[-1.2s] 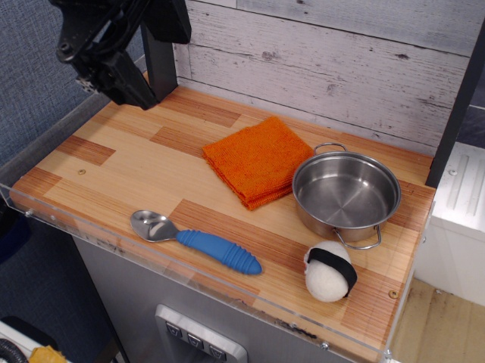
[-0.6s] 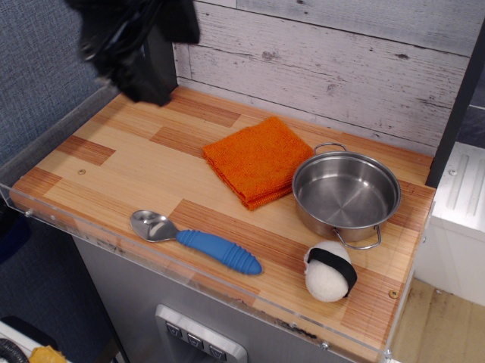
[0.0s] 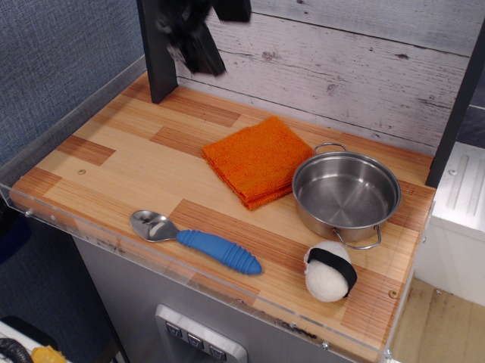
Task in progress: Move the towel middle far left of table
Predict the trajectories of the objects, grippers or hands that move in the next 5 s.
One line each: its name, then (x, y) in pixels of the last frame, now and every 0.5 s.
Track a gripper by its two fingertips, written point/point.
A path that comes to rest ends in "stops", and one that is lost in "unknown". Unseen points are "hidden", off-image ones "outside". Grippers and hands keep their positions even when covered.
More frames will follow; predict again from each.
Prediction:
orange folded towel: (258, 160) (258, 160) (258, 160) (258, 160) (258, 160) (260, 159) (240, 155) (210, 151) (162, 145) (143, 143) (142, 142)
black robot gripper: (217, 73)/(242, 20) (239, 120)/(263, 78) (248, 147)/(273, 111) (251, 162)/(277, 130) (248, 177)/(274, 147) (248, 182)/(273, 153) (225, 177)/(250, 149) (192, 171)/(217, 143) (144, 164)/(169, 136) (126, 157)/(150, 128) (126, 148)/(149, 118)

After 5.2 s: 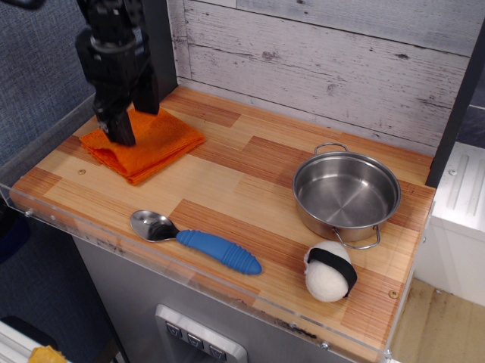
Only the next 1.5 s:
black robot gripper: (126, 144)/(149, 113) (123, 117)/(144, 81) (111, 80)/(134, 39) (107, 71)/(132, 27)

